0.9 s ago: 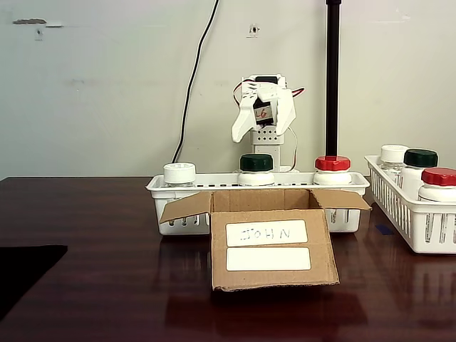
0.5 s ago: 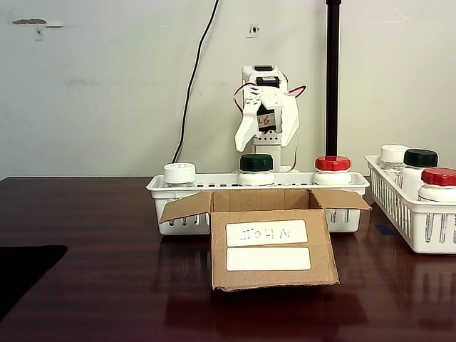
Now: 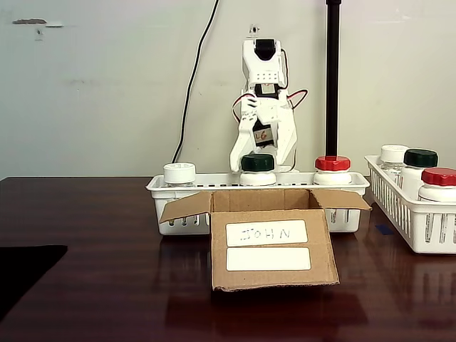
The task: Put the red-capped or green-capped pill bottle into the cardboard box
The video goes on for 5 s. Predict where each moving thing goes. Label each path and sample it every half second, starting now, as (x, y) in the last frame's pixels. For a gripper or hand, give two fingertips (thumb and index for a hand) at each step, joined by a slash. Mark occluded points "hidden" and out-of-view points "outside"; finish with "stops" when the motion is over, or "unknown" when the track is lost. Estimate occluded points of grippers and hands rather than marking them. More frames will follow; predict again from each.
green-capped pill bottle: (258, 190) (264, 190) (269, 185) (272, 162) (275, 140) (273, 122) (268, 133) (283, 176) (283, 203) (279, 209) (224, 213)
red-capped pill bottle: (438, 208) (438, 208) (438, 208) (356, 205) (274, 203) (222, 213) (226, 220) (226, 220) (228, 219) (228, 219) (168, 220)
labelled cardboard box: (269, 239) (269, 239) (269, 239) (265, 239) (260, 239) (256, 239) (256, 239) (256, 239) (257, 239) (257, 239) (189, 241)
white robot gripper: (234, 171)/(279, 165) (244, 176)/(280, 169) (250, 171)/(289, 165) (254, 148)/(293, 143) (258, 125)/(297, 121) (256, 106)/(296, 103) (249, 114)/(292, 112) (266, 157)/(310, 156) (268, 176)/(308, 173) (282, 128)/(303, 127) (283, 104)/(292, 103)
human hand: outside outside (423, 134)/(441, 121) (345, 151)/(366, 139) (267, 168)/(291, 157) (217, 187)/(246, 175) outside outside outside outside (121, 191)/(110, 210)

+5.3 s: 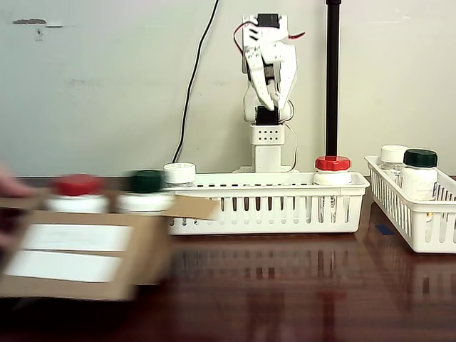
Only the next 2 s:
white robot gripper: (271, 110)/(280, 109) (276, 136)/(285, 135) (276, 172)/(284, 172) (287, 175)/(296, 174) (298, 178)/(307, 176)

